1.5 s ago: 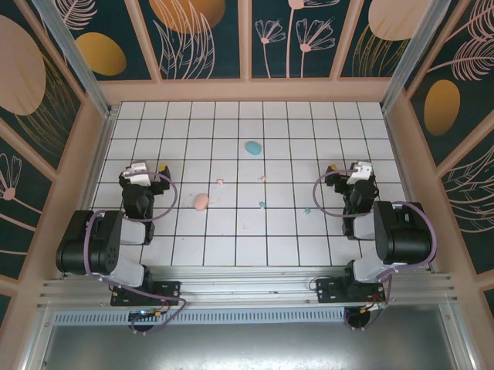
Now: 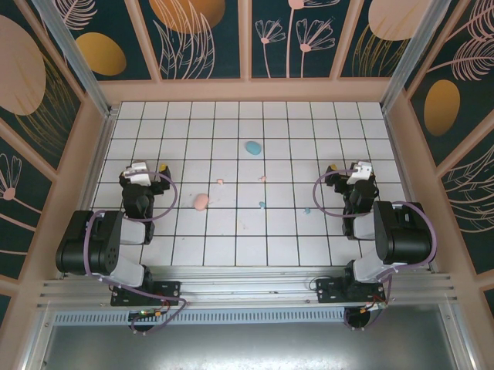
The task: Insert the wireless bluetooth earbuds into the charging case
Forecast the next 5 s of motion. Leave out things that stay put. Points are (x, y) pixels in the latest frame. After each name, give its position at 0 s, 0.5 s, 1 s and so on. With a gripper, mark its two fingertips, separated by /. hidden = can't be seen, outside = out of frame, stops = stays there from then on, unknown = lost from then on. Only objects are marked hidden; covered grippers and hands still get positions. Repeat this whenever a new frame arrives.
pink charging case: (201, 202) (201, 202) (201, 202) hidden hidden hidden (213, 180) (222, 172) (229, 168) (235, 166) (241, 156)
robot's left gripper: (133, 168)/(161, 165) (148, 152)/(168, 150) (184, 186)/(201, 186) (191, 196)/(210, 197) (193, 203)/(210, 204) (197, 202)/(207, 203) (206, 185)/(215, 188) (223, 170)/(230, 177) (231, 164)/(237, 173) (233, 167)/(239, 176) (217, 136)/(235, 158)
robot's right gripper: (335, 165)/(361, 169) (340, 148)/(365, 155) (301, 158)/(321, 162) (294, 163)/(313, 167) (303, 158)/(323, 164) (305, 158)/(325, 166) (295, 160)/(313, 167) (271, 157)/(283, 163) (236, 162)/(247, 165) (230, 170)/(233, 171) (249, 139)/(252, 142)

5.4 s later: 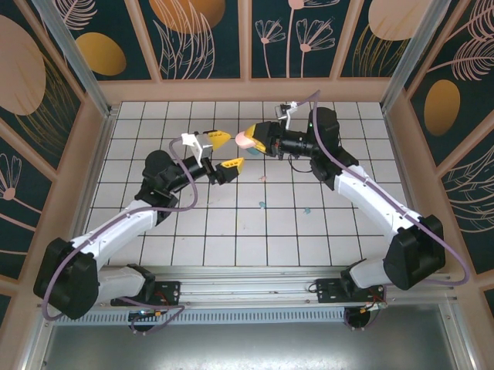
pink charging case: (245, 140) (242, 142) (242, 142) (242, 142) (242, 142) (243, 142) (239, 153) (241, 161) stops
robot's left gripper: (230, 137)/(243, 158) (237, 135)/(245, 151) (240, 137)/(247, 151) (241, 137)/(247, 149) (242, 139)/(247, 149) (243, 141)/(246, 149) (236, 152)/(239, 160) (238, 160)/(241, 169) stops
robot's right gripper: (246, 134)/(247, 138) (243, 136)/(244, 141) (243, 136)/(244, 140) (243, 136)/(244, 140) (243, 136)/(244, 140) (246, 135)/(250, 144) (275, 134)/(287, 127) (255, 169)/(268, 152) (249, 175)/(261, 156) (246, 173)/(258, 156) (244, 170)/(256, 154)

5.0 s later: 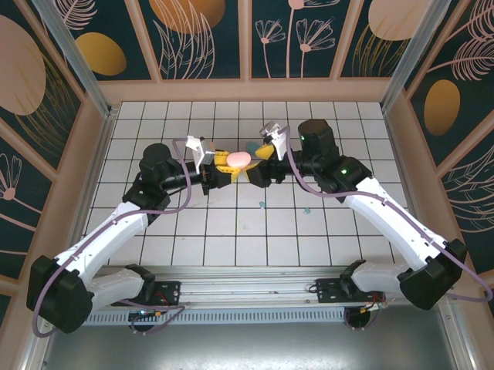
pink charging case: (239, 160) (238, 160) (238, 162) (239, 164) (240, 169) (240, 170) (240, 169) (239, 165) stops
robot's left gripper: (237, 161)/(239, 169) (236, 160)/(239, 168) (236, 162)/(239, 170) (236, 165)/(239, 173) (238, 169)/(240, 177) (238, 171)/(240, 179) (237, 170)/(240, 178) (237, 171)/(240, 179) (236, 169)/(239, 176) stops
robot's right gripper: (244, 170)/(256, 154) (243, 170)/(254, 156) (243, 171)/(254, 158) (245, 168)/(256, 157) (247, 169)/(257, 157) (242, 178)/(250, 164) (243, 175)/(250, 163) (245, 154)/(255, 143) (244, 152)/(256, 142) (248, 148)/(259, 140) (284, 134)/(292, 137)

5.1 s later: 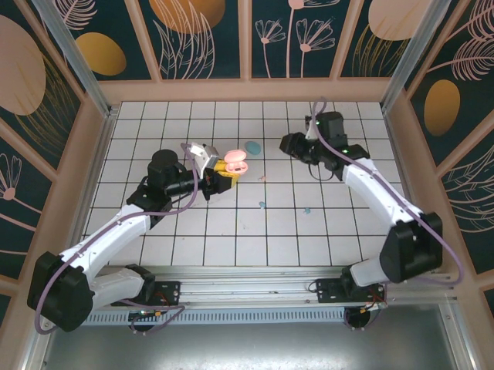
robot's right gripper: (281, 144)/(289, 148) (269, 171)/(274, 174) (264, 174)/(268, 177) (262, 173)/(267, 176) (262, 176)/(267, 179) (264, 174)/(266, 175) (266, 174)/(267, 174) (270, 180)/(271, 180) (267, 181)/(273, 182) stops

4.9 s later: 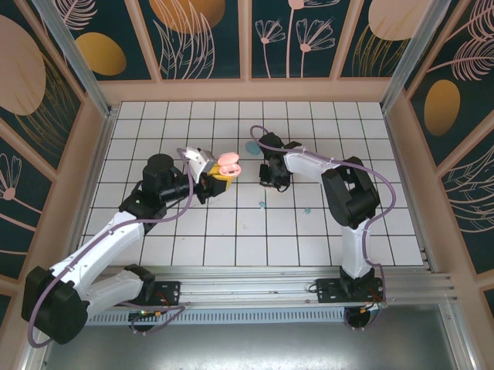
robot's right gripper: (268, 185)/(270, 185) (275, 172)/(276, 173) (259, 154)/(260, 154) (242, 155)/(243, 155) (238, 164)/(239, 164) (240, 166)/(240, 166) (236, 170)/(238, 169) (232, 172)/(239, 167) (230, 171)/(237, 167) (229, 162)/(237, 158) (268, 134)/(275, 135)

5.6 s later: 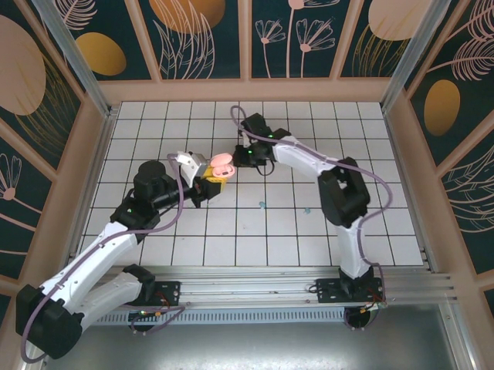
robot's right gripper: (237, 163)/(241, 163) (212, 168)/(216, 166) (212, 178)/(216, 176) (212, 181)/(218, 178) (216, 183)/(222, 179) (219, 183)/(224, 180) (229, 184)/(232, 183) (259, 164)/(261, 164) (269, 150)/(272, 150) (244, 150)/(246, 150) (234, 154)/(236, 153)

